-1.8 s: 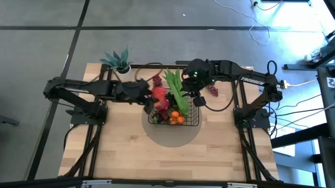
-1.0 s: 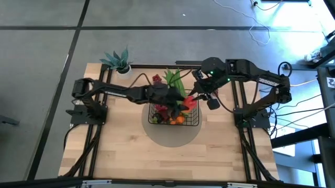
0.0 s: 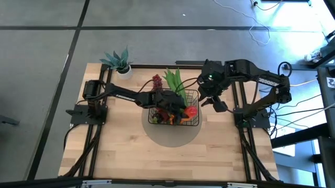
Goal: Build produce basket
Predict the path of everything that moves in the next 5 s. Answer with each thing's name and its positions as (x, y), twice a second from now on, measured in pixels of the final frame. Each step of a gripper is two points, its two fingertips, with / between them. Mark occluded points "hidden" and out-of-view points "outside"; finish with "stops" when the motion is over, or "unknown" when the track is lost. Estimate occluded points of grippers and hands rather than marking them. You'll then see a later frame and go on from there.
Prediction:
robot's left gripper: (188, 110)/(189, 117) (188, 108)/(189, 115) (188, 109)/(189, 116) (188, 107)/(189, 116) (187, 103)/(188, 113) (173, 90)/(175, 101) (156, 83)/(162, 91) (152, 79)/(158, 86) (144, 75)/(151, 83) stops
robot's right gripper: (201, 106)/(199, 102) (199, 105)/(197, 102) (198, 105)/(196, 101) (198, 105)/(196, 101) (198, 105)/(196, 101) (197, 104)/(195, 101) (194, 103)/(192, 99) (193, 83)/(195, 80) (204, 77)/(208, 75) (208, 78)/(211, 76) (208, 80)/(210, 79)

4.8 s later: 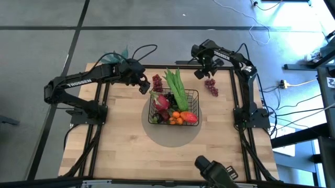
red grape bunch: (211, 87) (211, 87) (211, 87) (210, 88) (209, 82) (204, 76) (195, 81) (191, 95) (191, 100) stops
robot's right gripper: (209, 78)/(212, 76) (207, 82)/(210, 81) (207, 82)/(209, 81) (207, 82)/(207, 82) (206, 79)/(206, 79) (208, 70)/(208, 70) (198, 73)/(198, 73) (197, 89)/(197, 89) (196, 96)/(196, 96) (193, 96)/(194, 95) (191, 94)/(193, 91)

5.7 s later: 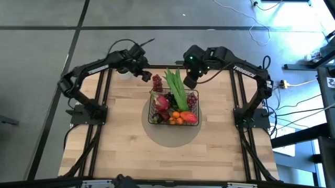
red grape bunch: (157, 84) (157, 84) (157, 84) (157, 84) (157, 83) (157, 82) (157, 82) (155, 80) (152, 74) (151, 72) (160, 91)
robot's left gripper: (144, 75)/(151, 79) (147, 78)/(154, 81) (152, 79)/(159, 82) (154, 78)/(160, 83) (153, 80)/(160, 84) (155, 80)/(158, 83) (156, 81)/(157, 82) (156, 80)/(156, 80) (151, 70)/(151, 70) (150, 67)/(150, 67) (160, 86)/(160, 86)
robot's right gripper: (187, 79)/(189, 76) (188, 75)/(190, 72) (190, 71)/(192, 69) stops

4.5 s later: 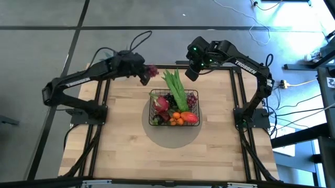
red grape bunch: (151, 72) (160, 91) (165, 102) (167, 106) (169, 110) stops
robot's left gripper: (150, 67)/(150, 67) (160, 86)/(160, 86) (171, 101)/(171, 101) (173, 107)/(173, 107) (171, 104)/(171, 105) (167, 99)/(168, 102) (161, 93)/(161, 93) (138, 89)/(138, 89) (122, 91)/(122, 91) (109, 92)/(109, 92) (110, 93)/(110, 93)
robot's right gripper: (190, 70)/(191, 68) (190, 70)/(191, 68) (190, 71)/(191, 68) (191, 72)/(192, 68) (191, 72)/(192, 68) (191, 72)/(192, 69) (194, 77)/(194, 76) (201, 89)/(201, 89) (213, 92)/(213, 92) (224, 98)/(224, 98) (231, 104)/(231, 104)

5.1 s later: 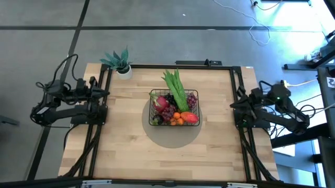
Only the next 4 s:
robot's left gripper: (110, 93)/(110, 93) (117, 93)/(117, 93) (129, 103)/(129, 103) (132, 110)/(132, 110) stops
robot's right gripper: (231, 105)/(231, 105) (222, 108)/(222, 108) (214, 110)/(214, 110) (214, 115)/(214, 115) stops

